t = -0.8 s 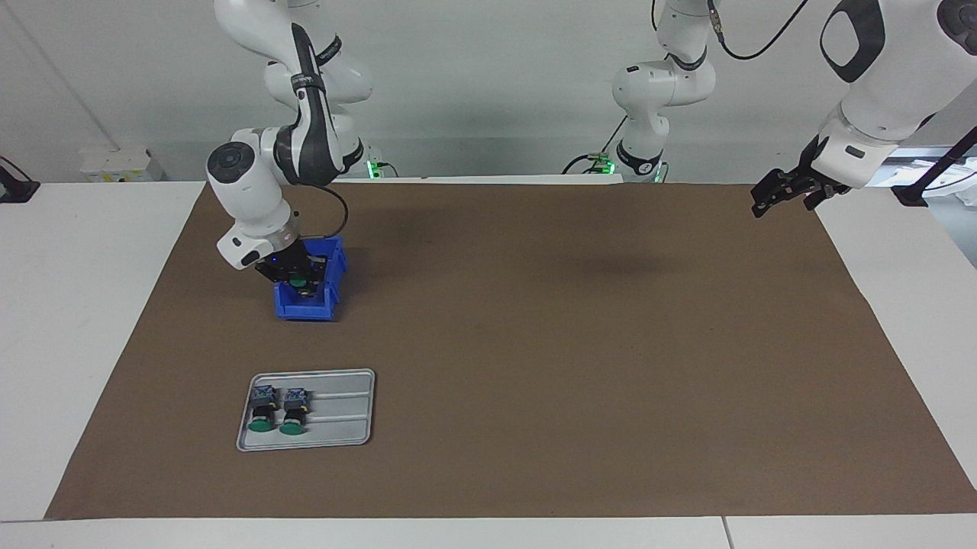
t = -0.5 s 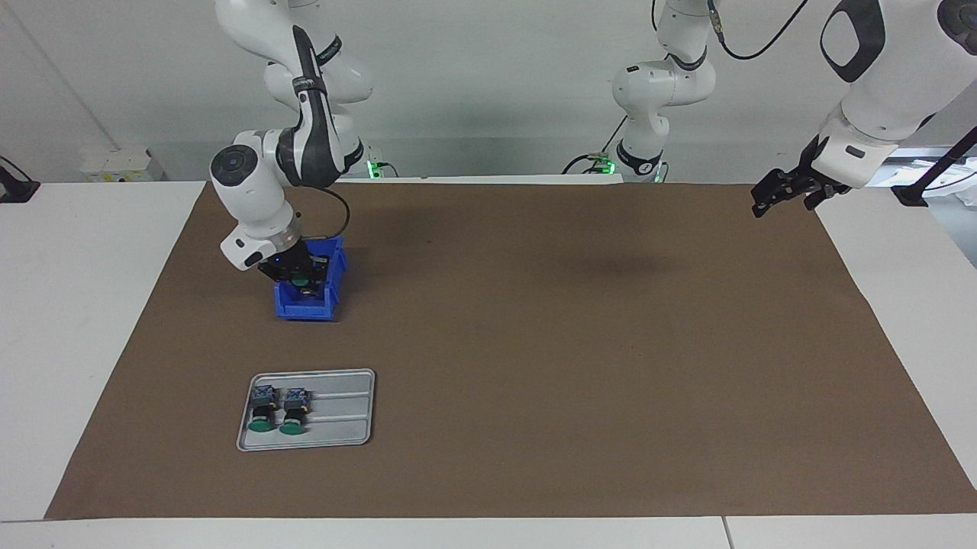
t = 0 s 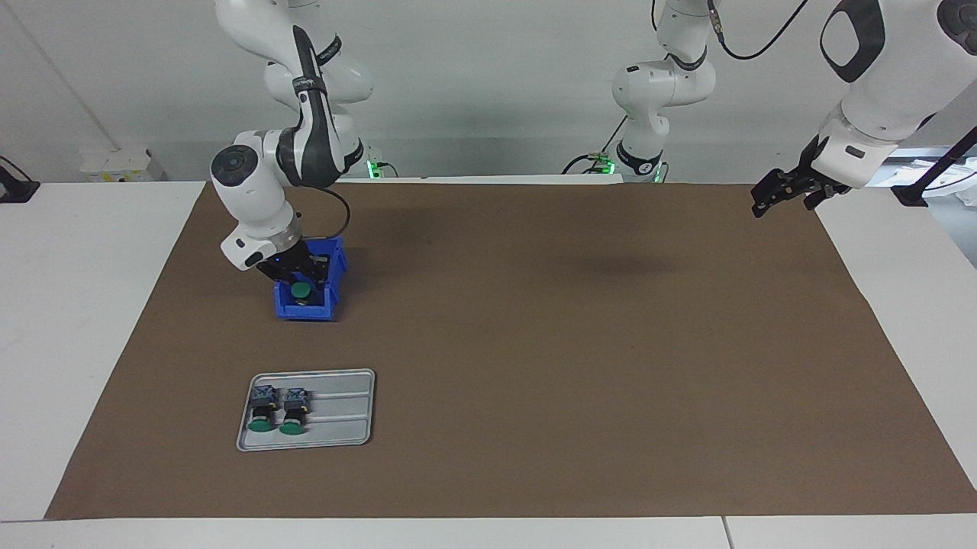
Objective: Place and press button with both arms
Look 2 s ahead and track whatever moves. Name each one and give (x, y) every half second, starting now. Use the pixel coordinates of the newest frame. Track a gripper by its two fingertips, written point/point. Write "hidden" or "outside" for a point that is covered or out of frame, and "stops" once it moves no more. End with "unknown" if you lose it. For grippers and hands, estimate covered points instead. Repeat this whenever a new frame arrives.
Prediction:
robot's right gripper: (297, 288)/(319, 288) (295, 287)/(318, 287) (262, 258)/(300, 257) (196, 205)/(251, 205) (173, 194)/(231, 197)

